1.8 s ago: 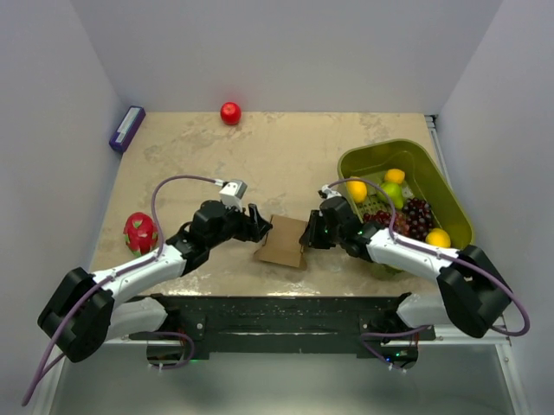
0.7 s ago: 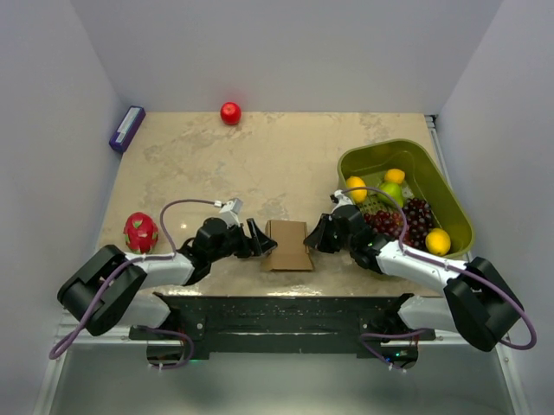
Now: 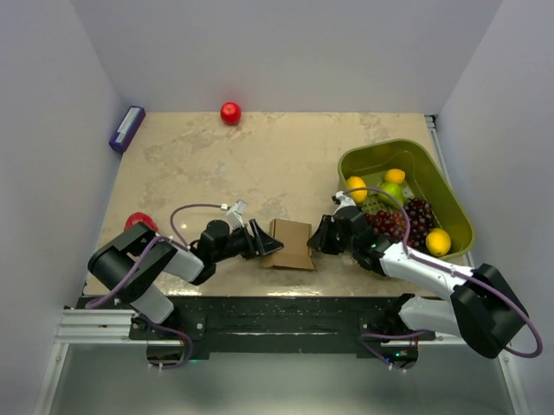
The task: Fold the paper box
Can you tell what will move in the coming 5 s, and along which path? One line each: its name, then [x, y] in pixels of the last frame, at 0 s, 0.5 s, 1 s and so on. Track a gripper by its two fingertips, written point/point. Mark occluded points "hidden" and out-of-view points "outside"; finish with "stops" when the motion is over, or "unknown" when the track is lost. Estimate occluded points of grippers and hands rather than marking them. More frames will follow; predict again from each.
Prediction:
brown paper box: [290, 245] [288, 238] [271, 239] [257, 241] [257, 241] [259, 249] [261, 262] [261, 266] [262, 265] [265, 264] [272, 251]
robot's left gripper: [273, 246]/[283, 244] [274, 243]/[281, 239] [253, 237]/[257, 231] [244, 254]/[244, 243] [244, 250]/[241, 240] [247, 259]/[245, 249] [248, 273]/[249, 263] [247, 277]/[249, 266] [247, 271]/[248, 256] [245, 259]/[245, 246] [232, 224]/[236, 216]
robot's right gripper: [308, 242]/[313, 243] [301, 234]/[326, 228] [294, 245]/[316, 223] [279, 281]/[293, 249] [277, 279]/[291, 248] [276, 273]/[287, 245] [275, 278]/[281, 251] [272, 281]/[274, 263] [271, 280]/[278, 261] [274, 281]/[284, 261] [278, 269]/[291, 250]

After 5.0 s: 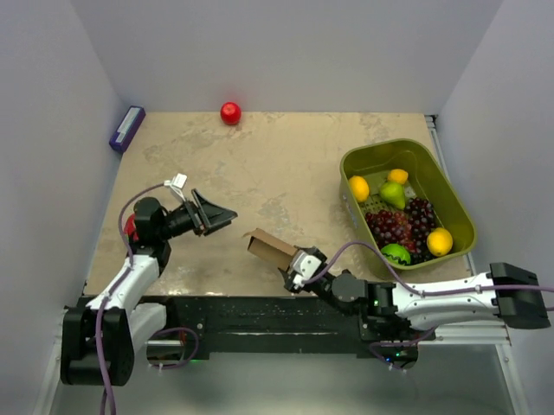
brown paper box: [273, 250] [274, 232] [273, 235] stops
robot's left gripper: [230, 221]/[236, 214] [214, 204]/[229, 210] [222, 207]/[237, 218] [227, 210]/[243, 223] [236, 211]/[251, 224] [241, 214]/[255, 226] [244, 217]/[256, 226] [251, 220]/[259, 226] [257, 223]/[262, 228] stops
robot's right gripper: [279, 266]/[292, 247] [281, 248]/[293, 230] [278, 254]/[287, 237] [277, 252]/[292, 228] [286, 234]/[305, 218] [294, 234]/[310, 226] [296, 237]/[306, 233] [298, 235]/[302, 233] [296, 231]/[297, 231] [292, 233]/[293, 233] [292, 235]/[292, 235]

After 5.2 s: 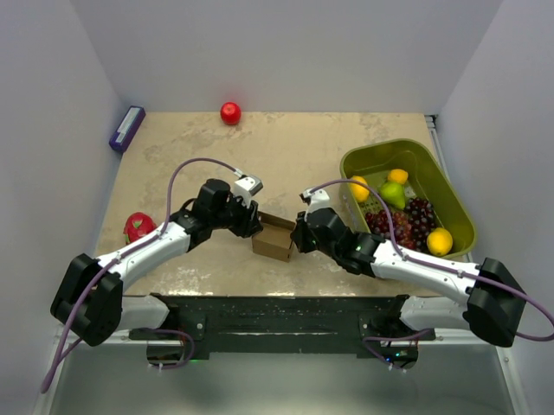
robot's left gripper: [258, 224]/[263, 228] [249, 217]/[265, 229] [243, 219]/[256, 226] [251, 227]/[257, 230] [254, 226]/[257, 227] [261, 219]/[267, 222] [254, 218]/[269, 224] [260, 228]/[270, 232] [267, 226]/[270, 227] [265, 221]/[274, 225] [258, 219]/[270, 224]
robot's right gripper: [291, 236]/[292, 235] [291, 237]/[291, 237] [291, 237]/[292, 237] [291, 237]/[291, 237] [291, 236]/[292, 236] [301, 238]/[301, 238] stops

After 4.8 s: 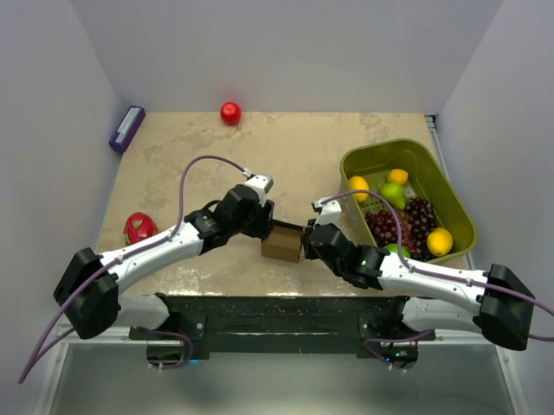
brown paper box: [282, 241] [282, 240] [283, 240] [284, 242] [285, 242] [287, 243] [290, 245] [292, 246] [292, 246] [292, 248] [292, 252]
robot's left gripper: [259, 221]/[272, 226] [266, 222]/[267, 222] [267, 223]/[267, 223] [268, 226]/[268, 226] [268, 234]/[268, 234] [264, 236]/[272, 239] [254, 236]/[276, 245] [257, 216]/[279, 225] [260, 212]/[282, 218] [260, 216]/[280, 222] [256, 228]/[274, 233]
robot's right gripper: [302, 237]/[302, 237] [302, 238]/[303, 237] [303, 238]/[303, 238] [303, 237]/[304, 237] [301, 239]/[308, 237] [295, 249]/[320, 242] [295, 239]/[321, 235] [302, 220]/[327, 220] [301, 218]/[324, 219] [301, 223]/[322, 223] [302, 230]/[320, 230]

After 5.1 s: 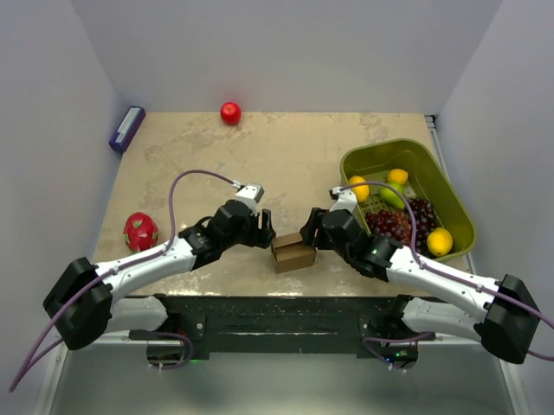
robot's left gripper: [256, 228]/[275, 233] [256, 224]/[276, 229] [263, 244]/[279, 245] [269, 251]/[281, 251] [272, 254]/[280, 254] [274, 253]/[280, 254] [274, 253]/[280, 253] [275, 252]/[280, 253] [274, 245]/[281, 247] [272, 239]/[282, 241] [277, 242]/[285, 244]
robot's right gripper: [302, 230]/[319, 231] [306, 235]/[320, 236] [305, 236]/[319, 238] [306, 237]/[322, 240] [305, 244]/[325, 245] [311, 248]/[326, 248] [318, 248]/[327, 249] [319, 252]/[322, 252] [316, 249]/[324, 249] [315, 242]/[325, 242] [308, 249]/[320, 250]

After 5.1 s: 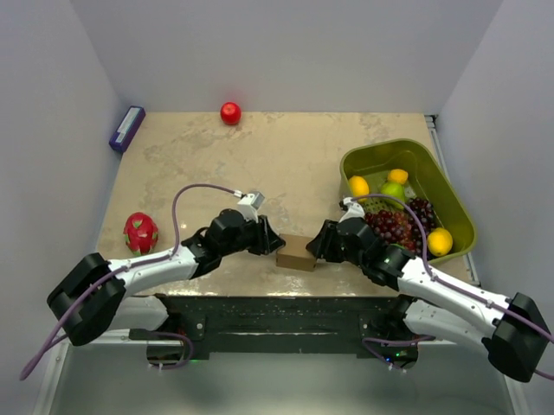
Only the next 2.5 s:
brown paper box: [296, 252] [289, 231] [279, 203] [278, 216] stops
robot's left gripper: [279, 241]/[284, 242] [272, 222]/[275, 223] [264, 198]/[273, 202] [249, 202]/[274, 212] [200, 170]/[225, 169] [170, 158]/[199, 159]
robot's right gripper: [308, 247]/[317, 248] [299, 227]/[307, 227] [282, 219]/[296, 214] [276, 214]/[300, 203] [308, 161]/[335, 156] [364, 144]/[393, 145]

